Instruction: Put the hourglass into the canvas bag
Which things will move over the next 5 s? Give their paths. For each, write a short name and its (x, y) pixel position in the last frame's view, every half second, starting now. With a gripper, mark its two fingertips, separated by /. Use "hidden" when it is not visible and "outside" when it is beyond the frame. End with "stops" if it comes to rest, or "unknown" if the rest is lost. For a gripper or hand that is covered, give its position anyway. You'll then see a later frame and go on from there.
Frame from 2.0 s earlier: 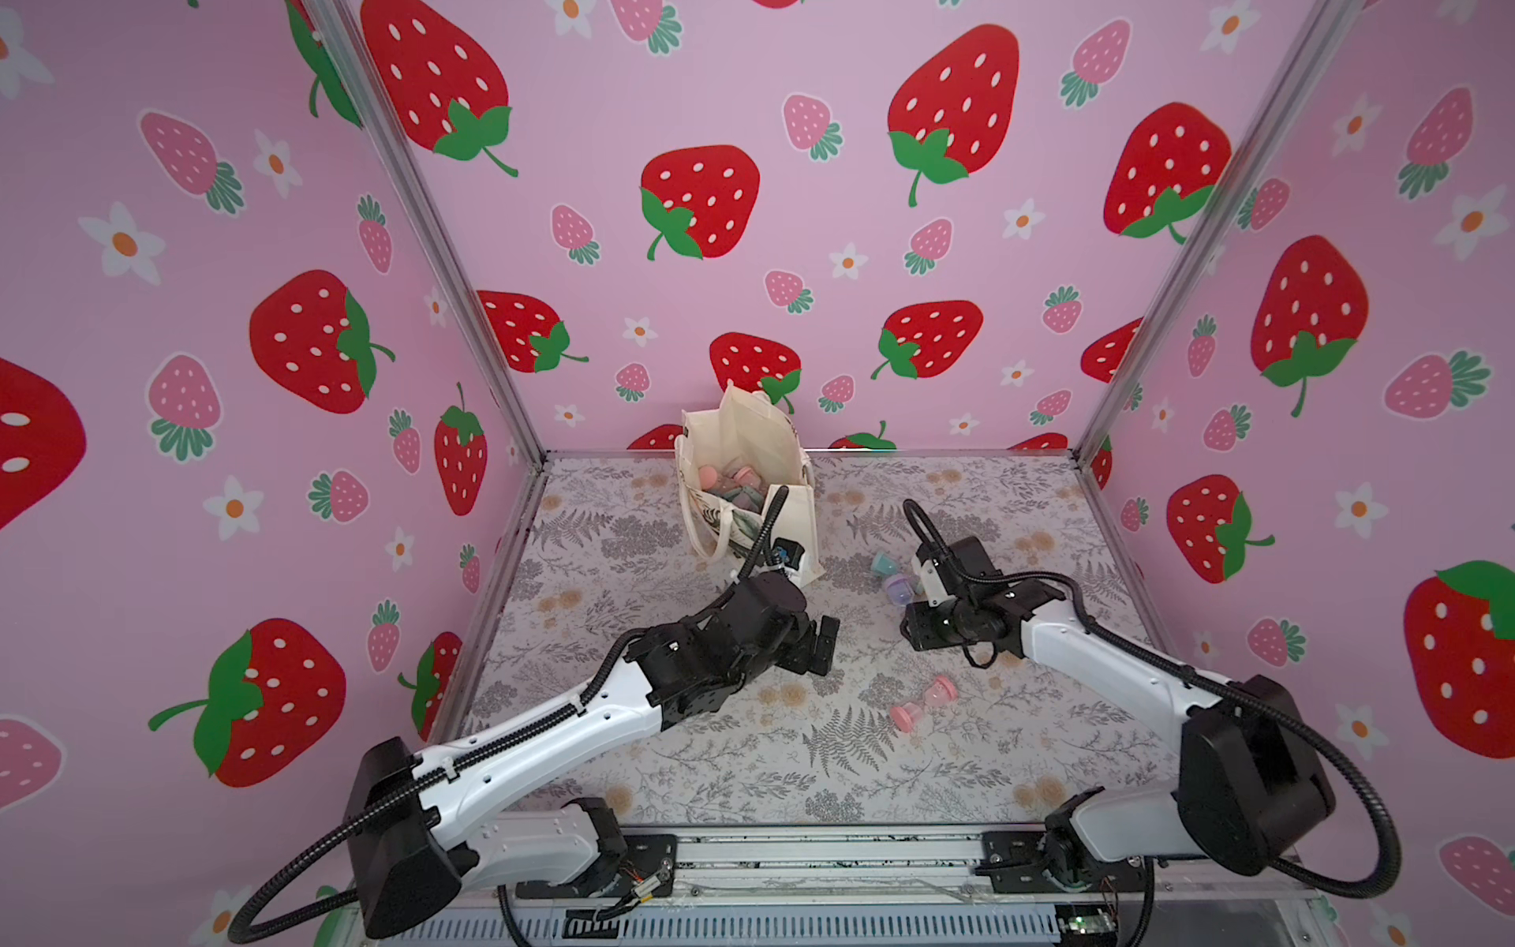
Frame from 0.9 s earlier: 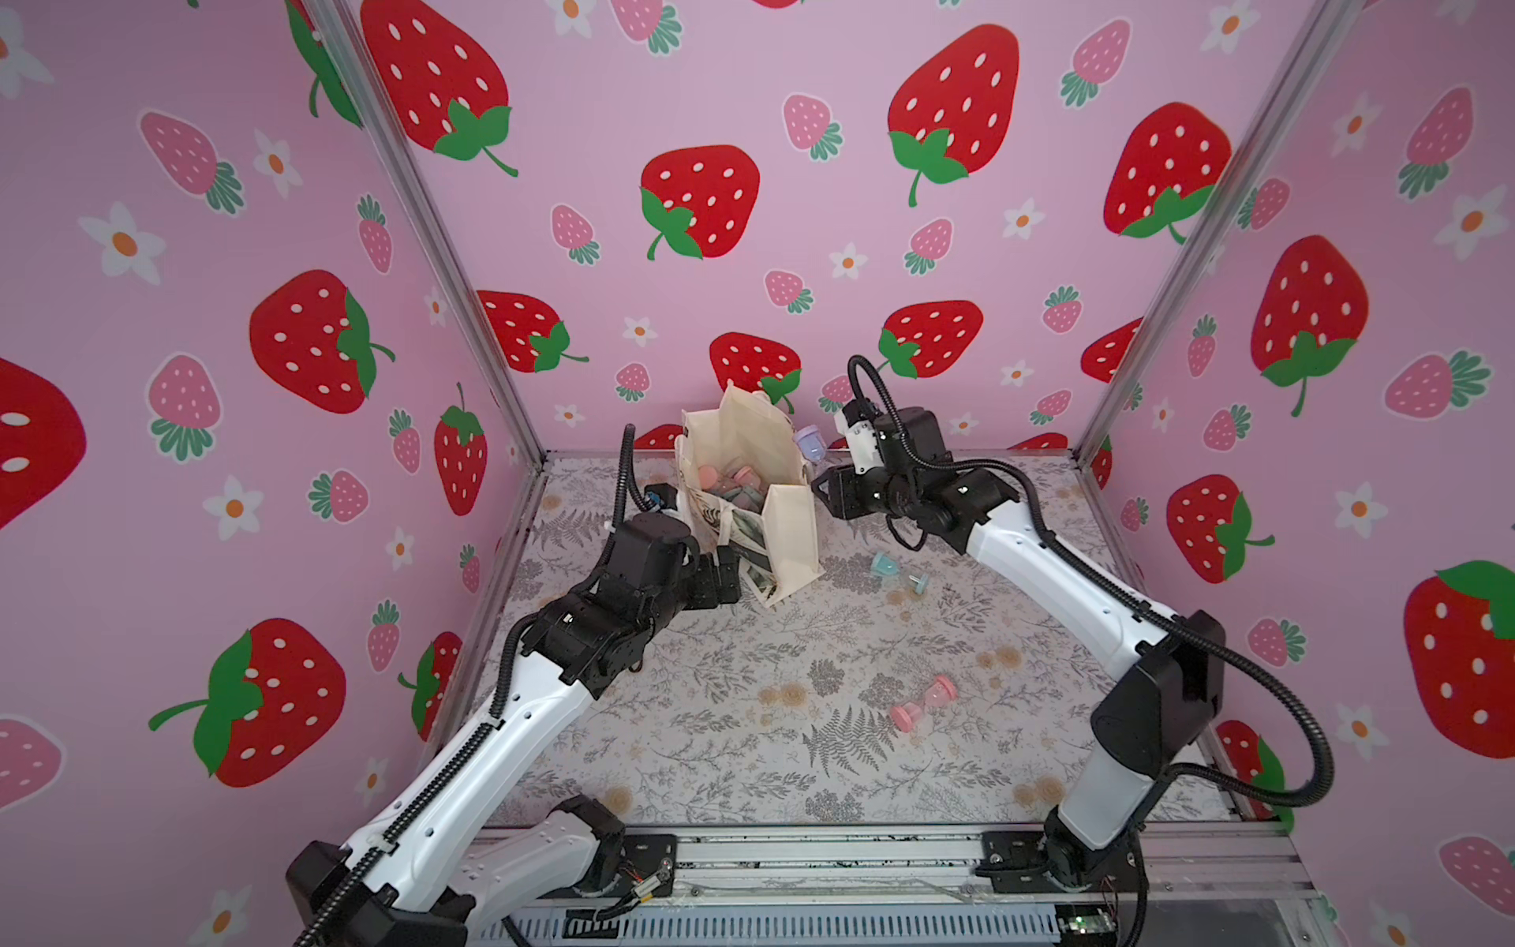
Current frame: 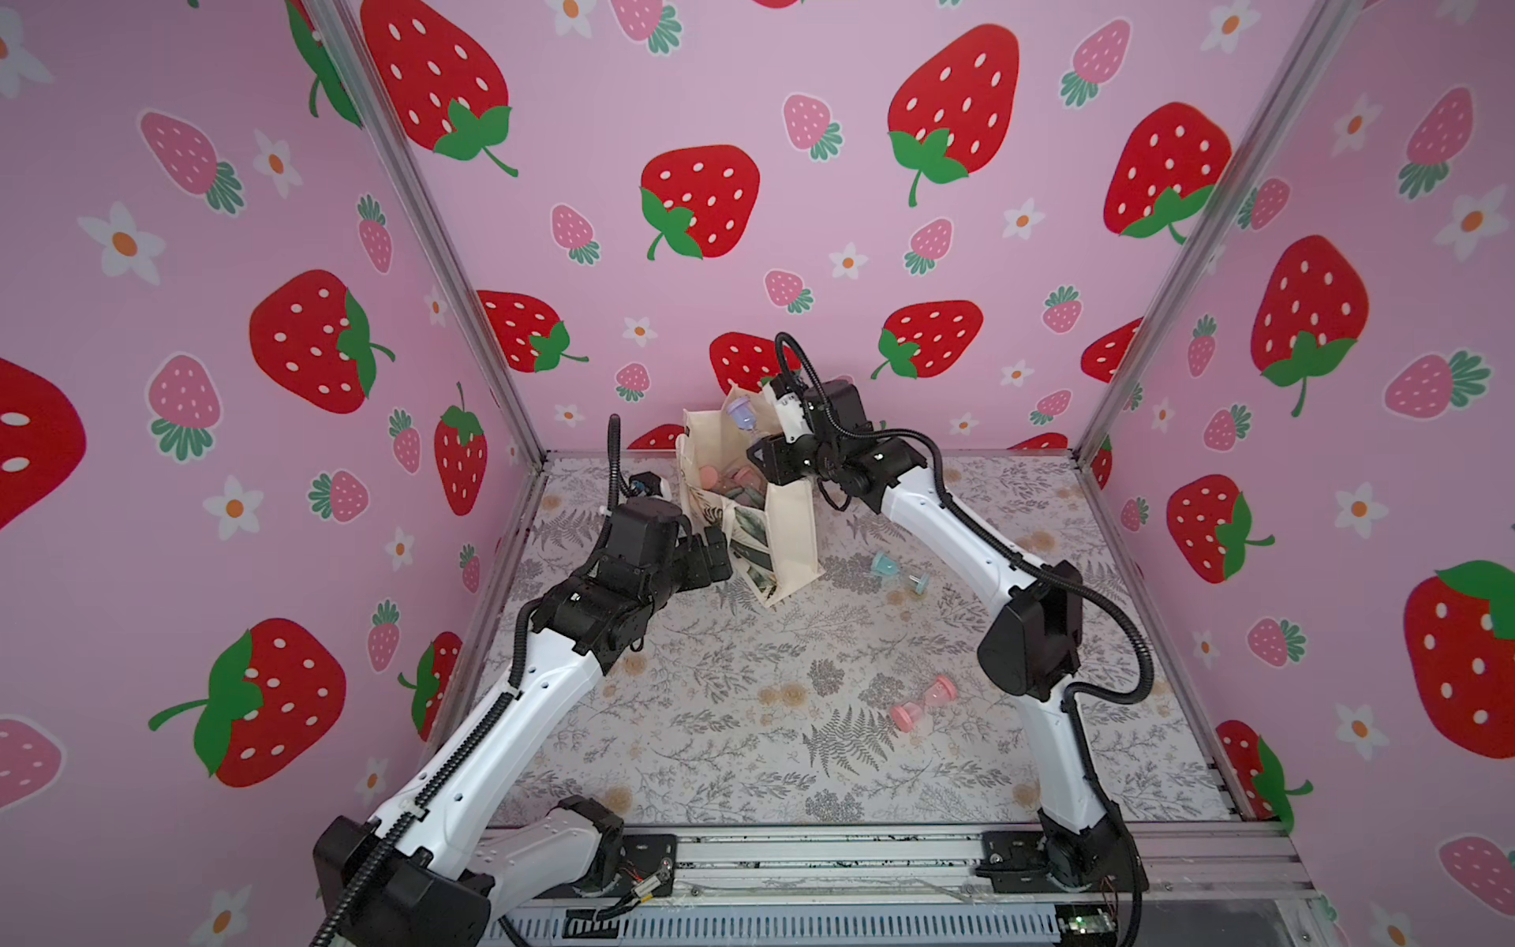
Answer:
purple hourglass: (750, 424) (752, 443) (753, 466) (752, 487) hidden hidden hidden hidden hidden hidden hidden
robot's left gripper: (662, 551)/(723, 539) (660, 557)/(719, 541) (655, 559)/(714, 542) (651, 562)/(710, 542) (650, 562)/(709, 542) (662, 561)/(721, 544) (759, 605)/(818, 624) (858, 694)/(899, 739) (893, 692)/(926, 734) (895, 698)/(919, 730) (899, 701)/(916, 722)
robot's right gripper: (747, 456)/(766, 450) (749, 474)/(770, 467) (758, 502)/(779, 492) (758, 508)/(780, 496) (752, 512)/(777, 497) (786, 499)/(824, 481) (897, 565)/(954, 554) (956, 647)/(1017, 650) (958, 658)/(1016, 668) stops

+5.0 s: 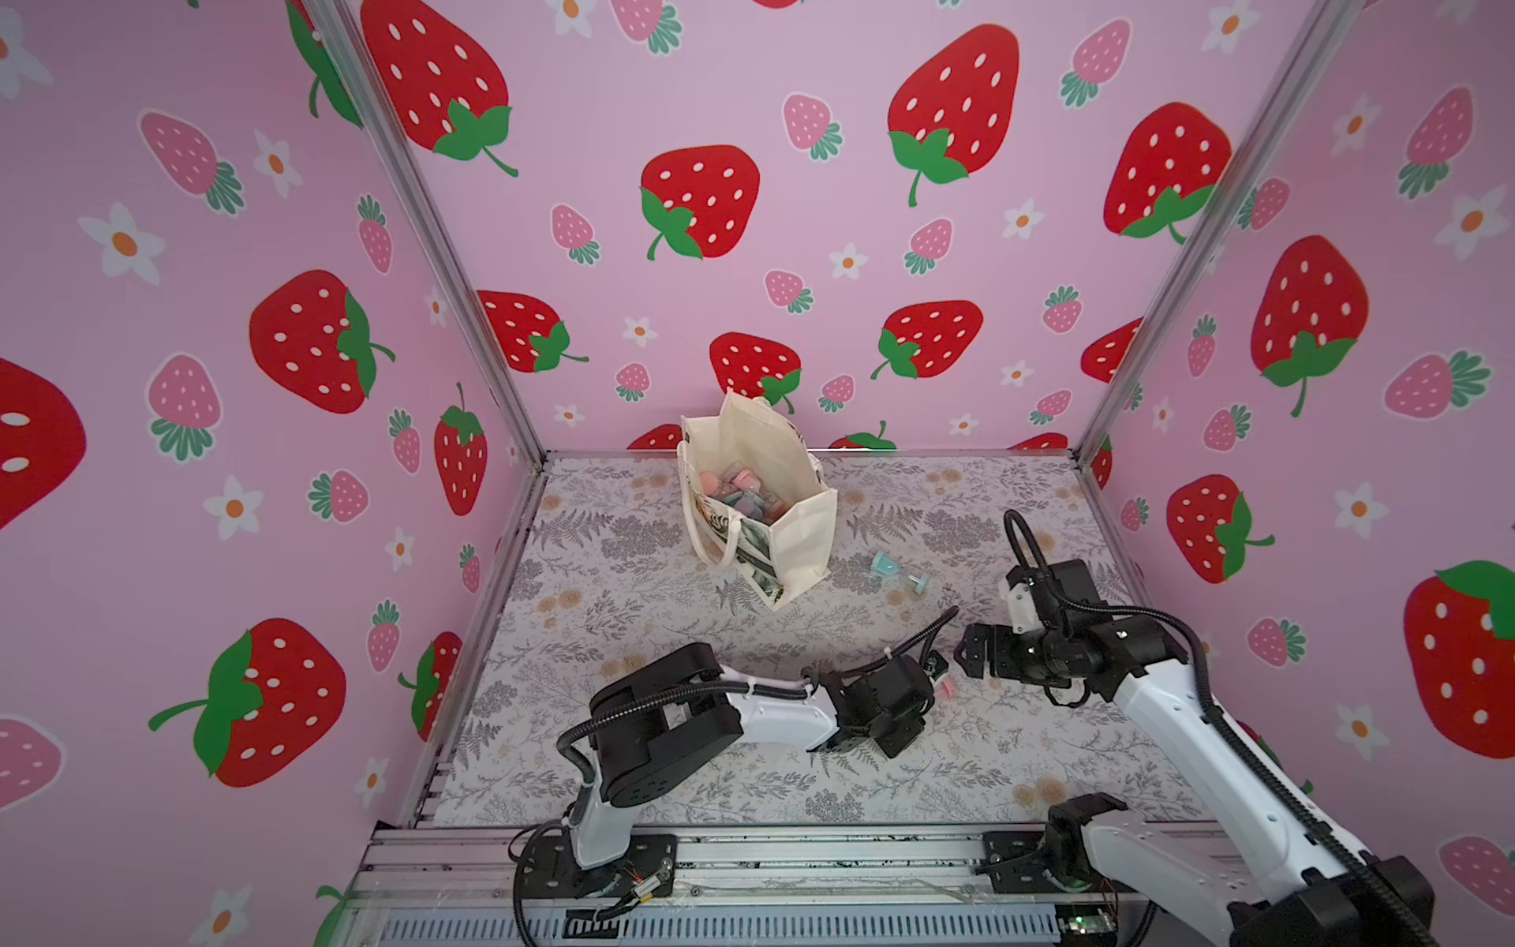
pink hourglass: (926, 701) (904, 702) (868, 647) (850, 594) hidden hidden hidden hidden hidden hidden hidden
robot's left gripper: (899, 701)/(916, 722) (891, 683)/(909, 703) (858, 636)/(879, 652) (813, 516)/(839, 525) (760, 445)/(786, 449) (760, 454)/(781, 462) (762, 465)/(783, 471) (757, 470)/(792, 479) (739, 467)/(790, 476) (756, 519)/(819, 530) (776, 568)/(839, 579)
robot's right gripper: (956, 654)/(1013, 666) (963, 640)/(1021, 651) (961, 617)/(1016, 625) (909, 588)/(959, 586) (873, 560)/(919, 555) (864, 552)/(908, 546) (859, 550)/(903, 546) (866, 545)/(909, 543) (881, 544)/(926, 548) stops

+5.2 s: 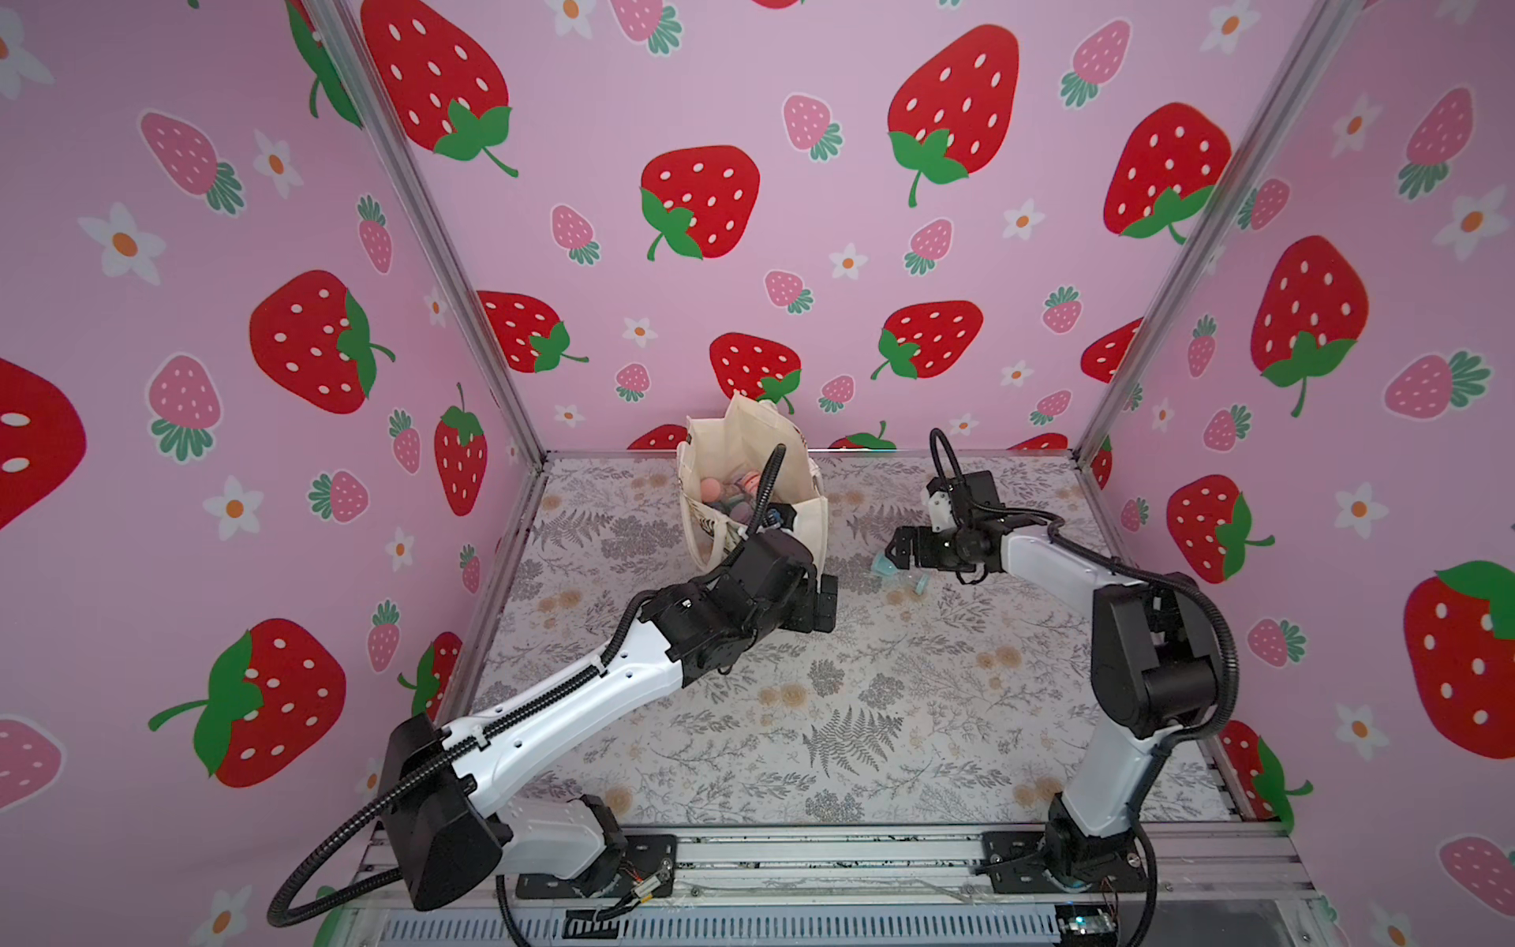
teal hourglass: (897, 573) (897, 573) (885, 578) (884, 579) (880, 578) (879, 572) (886, 533) (836, 472) (776, 440) (746, 445) (750, 473)
robot's left gripper: (772, 578)/(835, 587) (768, 581)/(831, 588) (761, 582)/(824, 588) (756, 583)/(819, 589) (756, 584)/(819, 590) (749, 581)/(813, 586) (713, 572)/(778, 574) (679, 567)/(744, 564) (669, 562)/(733, 556) stops
robot's right gripper: (888, 552)/(932, 558) (881, 568)/(924, 571) (869, 599)/(906, 596) (873, 612)/(901, 606) (876, 612)/(896, 607) (876, 607)/(896, 603) (884, 563)/(906, 561) (833, 503)/(856, 498) (770, 479)/(792, 472) (742, 479)/(762, 471) (754, 514)/(774, 507)

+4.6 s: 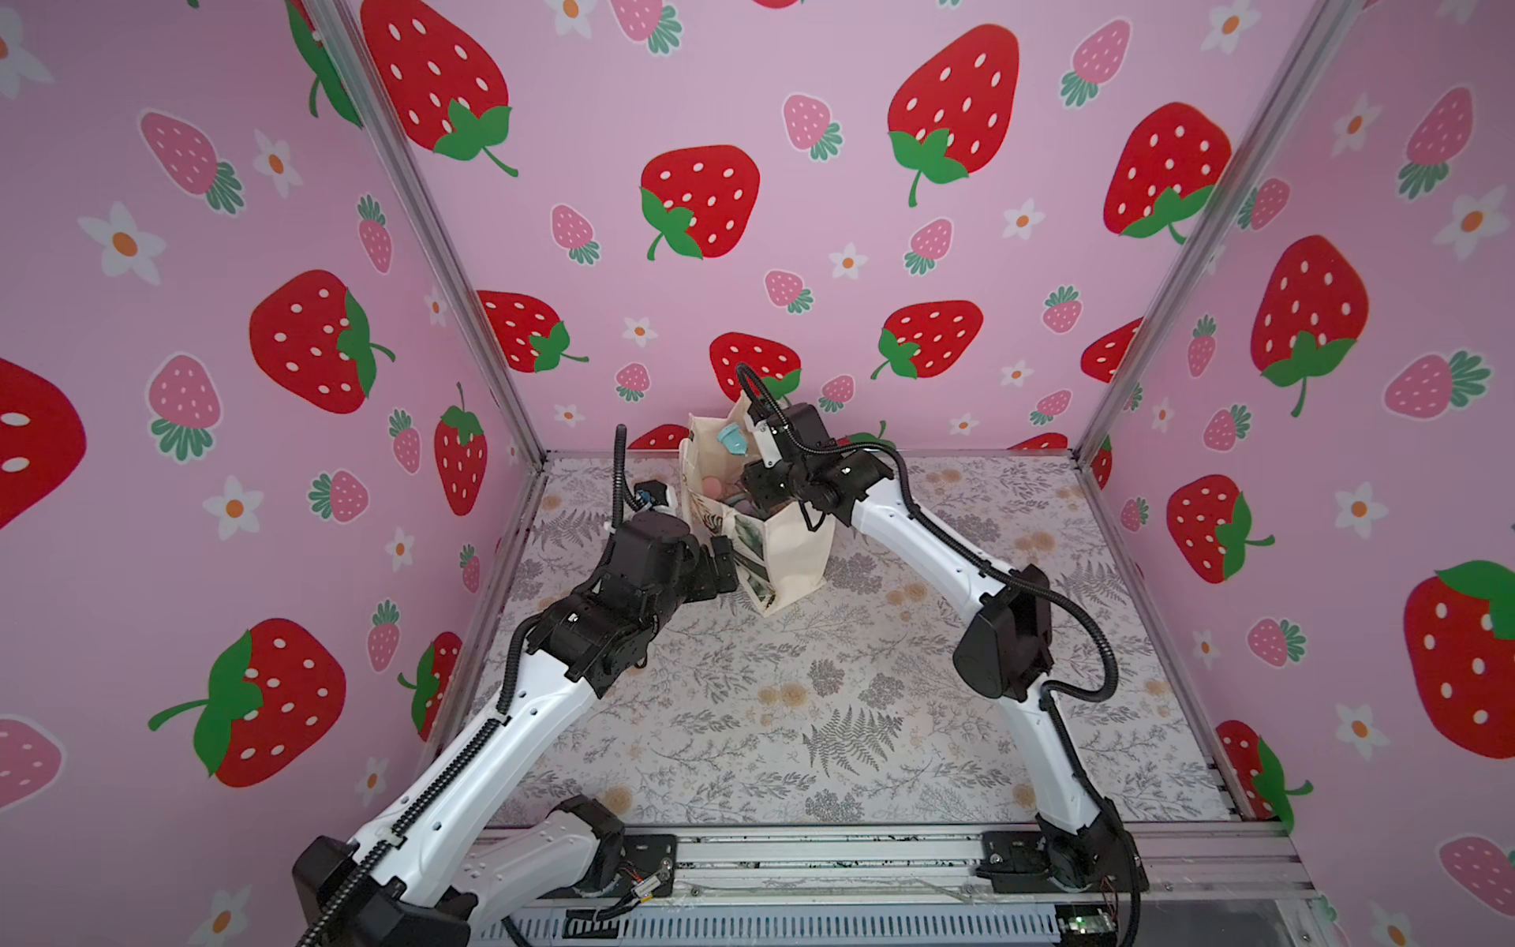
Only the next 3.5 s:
teal hourglass: (743, 450) (751, 479) (748, 493) stops
robot's left gripper: (666, 555)/(729, 545) (664, 559)/(726, 546) (664, 560)/(726, 547) (600, 548)/(662, 522) (544, 622)/(599, 591) (572, 613)/(628, 596) (591, 592)/(646, 582) unknown
robot's right gripper: (743, 481)/(763, 474) (754, 517)/(775, 510) (749, 513)/(779, 503) (806, 440)/(865, 423) (1034, 572)/(1097, 586) (1019, 579)/(1077, 587) (1004, 585)/(1061, 588) unknown

